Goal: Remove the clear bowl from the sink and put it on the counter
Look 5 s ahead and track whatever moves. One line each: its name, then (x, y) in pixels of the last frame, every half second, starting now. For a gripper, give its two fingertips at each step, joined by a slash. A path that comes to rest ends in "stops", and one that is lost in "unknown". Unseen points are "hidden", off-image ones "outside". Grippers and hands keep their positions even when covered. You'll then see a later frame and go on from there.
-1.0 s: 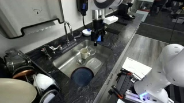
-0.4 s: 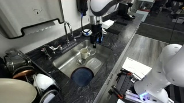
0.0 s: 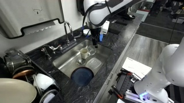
clear bowl: (91, 50) (91, 50) (91, 50) (91, 50) (91, 50) (91, 50) (91, 50) (91, 50) (91, 50) (91, 48) (91, 44)
gripper: (98, 41)/(97, 47) (98, 41)/(96, 47) (97, 42)/(95, 48) (93, 44)/(92, 49) (91, 43)/(91, 49) (92, 46)/(92, 51) (91, 47)/(91, 52) (91, 47)/(91, 52) (92, 50)/(93, 53) (92, 51)/(92, 52) (91, 48)/(91, 48)

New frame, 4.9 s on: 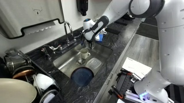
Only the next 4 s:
clear bowl: (90, 45) (95, 38) (100, 37) (106, 37) (111, 36) (110, 36) (108, 37) stops
gripper: (91, 48)/(91, 49) (95, 41)/(95, 42) (104, 35)/(104, 35) (109, 36)/(109, 36) (109, 38)/(109, 38) (107, 36)/(107, 36) (107, 35)/(105, 35) (106, 31)/(105, 32) (106, 31)/(106, 32)

